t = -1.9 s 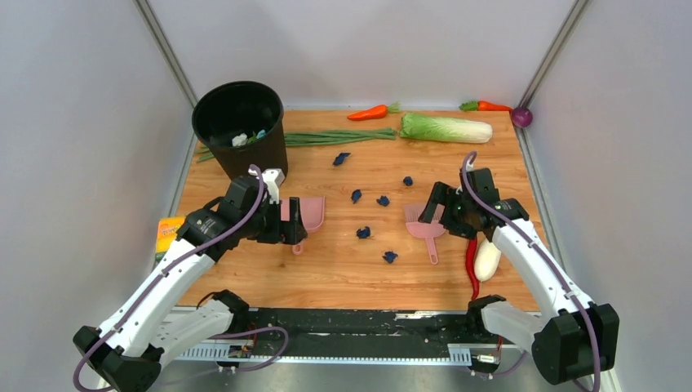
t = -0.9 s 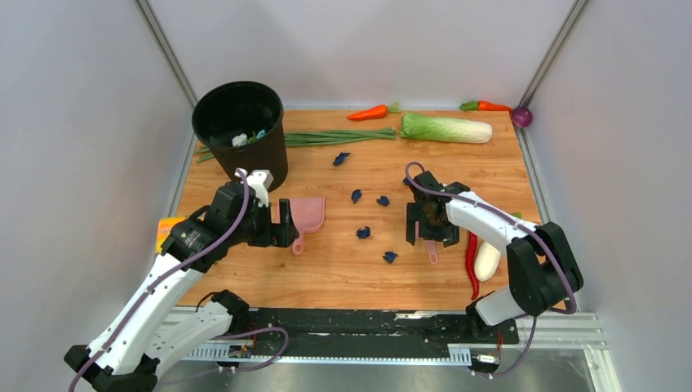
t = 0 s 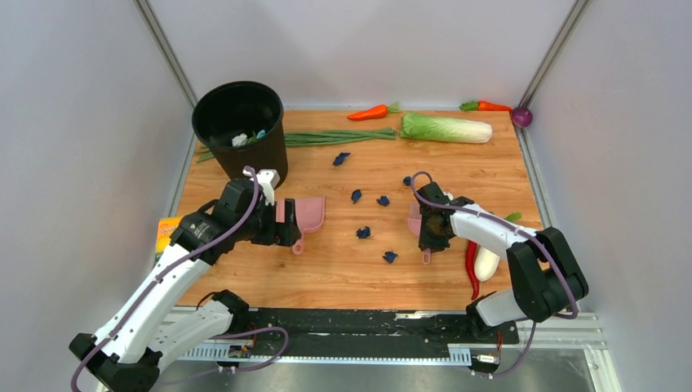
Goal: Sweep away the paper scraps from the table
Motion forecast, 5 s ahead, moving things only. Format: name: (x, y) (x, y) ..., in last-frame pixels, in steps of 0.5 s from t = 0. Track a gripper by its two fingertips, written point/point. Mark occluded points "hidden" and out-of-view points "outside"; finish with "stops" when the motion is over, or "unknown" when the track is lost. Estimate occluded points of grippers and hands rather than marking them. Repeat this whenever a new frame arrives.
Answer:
pink hand brush: (421, 224) (416, 201) (362, 163) (343, 169) (338, 156) (318, 122) (282, 75) (270, 64) (265, 67) stops
robot's left gripper: (270, 232)/(300, 234) (286, 212)/(315, 214) (315, 170)/(340, 171) (322, 168)/(332, 168) (332, 166)/(332, 166) (297, 123)/(297, 123) (267, 88)/(267, 88) (265, 86)/(265, 86) (262, 91)/(262, 91) stops
robot's right gripper: (424, 249)/(429, 250) (419, 221)/(424, 222) (372, 197)/(377, 196) (351, 203)/(356, 201) (341, 200)/(368, 191) (368, 133)/(395, 138) (350, 109)/(355, 112) (339, 104)/(339, 104) (334, 99)/(334, 100) (327, 100)/(327, 101) (325, 102)/(325, 102)

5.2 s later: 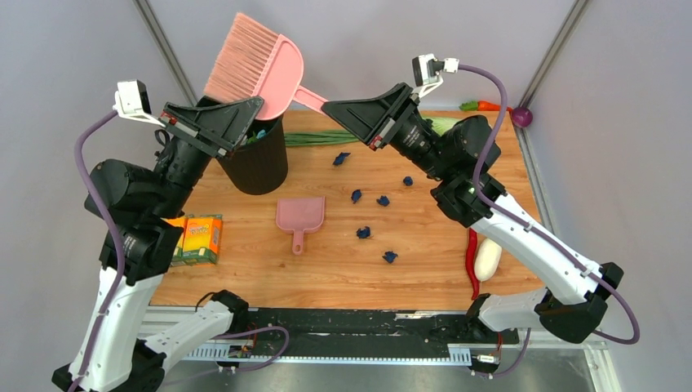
pink hand brush: (263, 71) (312, 82) (375, 113) (389, 153) (395, 164) (392, 167) (391, 168) (397, 178) (410, 198) (420, 219) (414, 225)
pink dustpan: (299, 219) (299, 219) (299, 219) (299, 219) (299, 219) (300, 219) (303, 216) (313, 216) (336, 234) (347, 263) (351, 270)
robot's left gripper: (262, 96)/(262, 94) (238, 131)/(257, 122) (257, 210)/(283, 210) (273, 236)/(298, 241) (282, 238)/(306, 245) (290, 242)/(309, 243) (291, 251)/(299, 252) (279, 238)/(288, 239) (303, 262)/(311, 268) (306, 279)/(312, 287) (313, 289)/(318, 297)
robot's right gripper: (324, 102)/(324, 102) (359, 105)/(360, 106) (405, 129)/(406, 130) (406, 153)/(407, 153) (409, 162)/(410, 162) (407, 164)/(409, 164) (407, 164)/(408, 165) (410, 169)/(411, 169) (419, 195)/(420, 195) (428, 212)/(430, 212) (423, 224)/(424, 224)

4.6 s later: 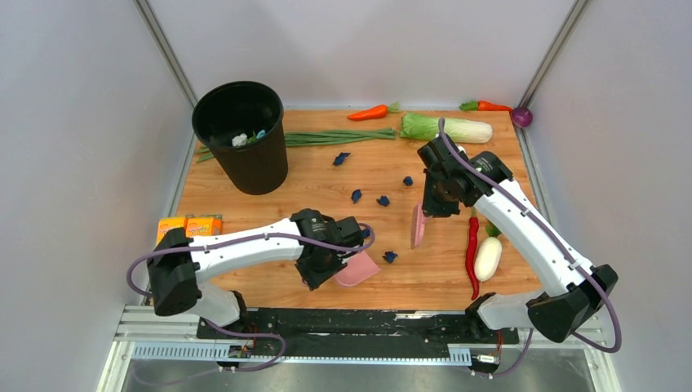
pink hand brush: (421, 221) (413, 225) (406, 229) (391, 234) (378, 238) (377, 242) (376, 240) (378, 223) (391, 200) (407, 184) (419, 178)
pink dustpan: (348, 266) (351, 271) (354, 275) (356, 274) (356, 273) (356, 270) (356, 264) (354, 250) (352, 232) (355, 218) (355, 195)
dark blue paper scrap: (389, 257) (389, 257) (389, 257) (382, 260) (369, 270) (362, 270) (356, 266) (353, 258) (354, 250) (359, 238) (358, 213)
robot's left gripper: (307, 281)/(313, 289) (313, 289)/(318, 297) (315, 288)/(320, 296) (316, 286)/(321, 294) (317, 283)/(322, 291) (318, 283)/(323, 291) (317, 280)/(323, 287) (316, 271)/(322, 278) (314, 262)/(322, 269) (325, 246)/(332, 252) (322, 227)/(331, 232)
robot's right gripper: (428, 214)/(429, 214) (421, 224)/(423, 224) (412, 222)/(413, 222) (398, 228)/(399, 227) (386, 235)/(387, 235) (388, 239)/(389, 238) (388, 239)/(389, 238) (390, 216)/(392, 216) (405, 197)/(407, 197) (425, 188)/(427, 188) (437, 185)/(438, 185)

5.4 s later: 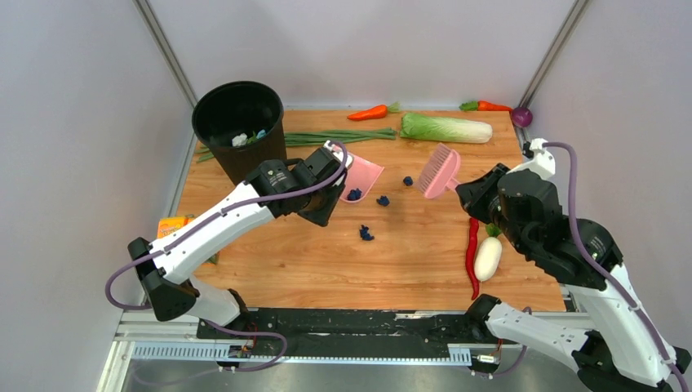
pink hand brush: (442, 174) (439, 181) (433, 184) (431, 184) (436, 185) (437, 186) (438, 189) (415, 189) (395, 188) (394, 189) (392, 197)
pink dustpan: (350, 180) (329, 133) (297, 101) (277, 80) (258, 74) (230, 62) (237, 50) (275, 91) (304, 161) (311, 227) (321, 260)
dark blue paper scrap: (354, 195) (334, 142) hidden hidden hidden hidden hidden hidden hidden hidden hidden
robot's left gripper: (318, 214)/(327, 218) (309, 173)/(319, 175) (295, 144)/(303, 141) (285, 122)/(291, 116) (278, 108)/(278, 101) (262, 89)/(256, 84) (269, 88)/(265, 82) (285, 127)/(291, 124) (285, 203)/(295, 204) (283, 264)/(292, 267) (290, 290)/(298, 294)
robot's right gripper: (460, 187)/(461, 188) (458, 193)/(459, 194) (451, 194)/(452, 195) (451, 195)/(452, 196) (456, 198)/(457, 198) (458, 199)/(459, 199) (458, 201)/(460, 202) (437, 197)/(438, 198) (410, 193)/(411, 193) (408, 191)/(409, 191) (403, 197)/(405, 197)

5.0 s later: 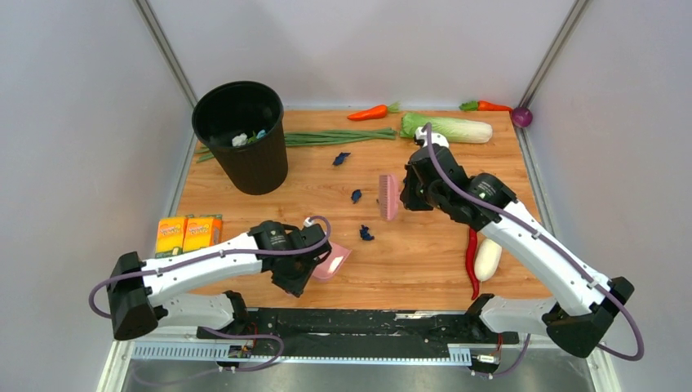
pink hand brush: (393, 197) (387, 203) (376, 210) (363, 218) (357, 229) (356, 242) (361, 244) (368, 228) (392, 222) (409, 213) (417, 206)
pink dustpan: (321, 260) (332, 265) (336, 267) (339, 268) (339, 269) (339, 269) (339, 269) (339, 269) (339, 265) (342, 248) (346, 212)
dark blue paper scrap: (367, 233) (367, 233) (364, 236) (361, 240) hidden (346, 277) (343, 279) (343, 275) (343, 272) (346, 256) (349, 224)
robot's left gripper: (290, 290)/(298, 294) (303, 292)/(311, 297) (306, 294)/(314, 299) (307, 294)/(314, 299) (308, 293)/(315, 298) (308, 293)/(315, 298) (308, 293)/(315, 298) (308, 292)/(315, 297) (307, 291)/(315, 297) (312, 275)/(320, 281) (313, 247)/(322, 251)
robot's right gripper: (403, 197)/(405, 197) (394, 201)/(396, 200) (381, 205)/(382, 204) (369, 215)/(370, 215) (366, 226)/(367, 226) (367, 239)/(368, 238) (371, 244)/(372, 243) (387, 223)/(388, 223) (402, 230)/(403, 230) (423, 218)/(425, 219) (431, 216)/(433, 217)

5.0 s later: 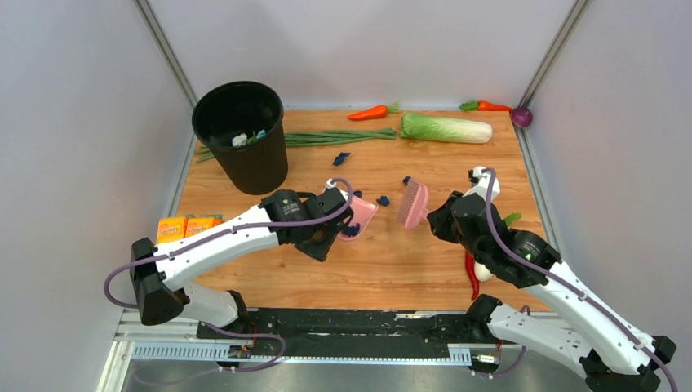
pink hand brush: (416, 206) (419, 208) (417, 209) (417, 209) (417, 210) (416, 209) (418, 209) (396, 196) (364, 173) (337, 153) (340, 157)
pink dustpan: (347, 218) (334, 156) (311, 117) (290, 104) (268, 91) (246, 70) (232, 30) (279, 80) (280, 136) (265, 187) (260, 200)
dark blue paper scrap: (350, 230) (336, 167) (318, 129) hidden hidden hidden hidden hidden hidden hidden hidden
robot's left gripper: (314, 251)/(322, 255) (312, 196)/(322, 197) (304, 150)/(312, 148) (267, 114)/(273, 108) (274, 106)/(276, 99) (271, 91)/(266, 84) (267, 66)/(267, 58) (281, 128)/(290, 124) (265, 203)/(275, 201) (257, 235)/(267, 235) (252, 251)/(261, 252)
robot's right gripper: (431, 216)/(432, 216) (435, 219)/(436, 219) (433, 220)/(434, 220) (434, 220)/(435, 220) (435, 220)/(436, 221) (433, 218)/(434, 219) (434, 218)/(435, 219) (412, 203)/(413, 204) (369, 152)/(370, 153) (350, 145)/(351, 146) (352, 142)/(353, 143)

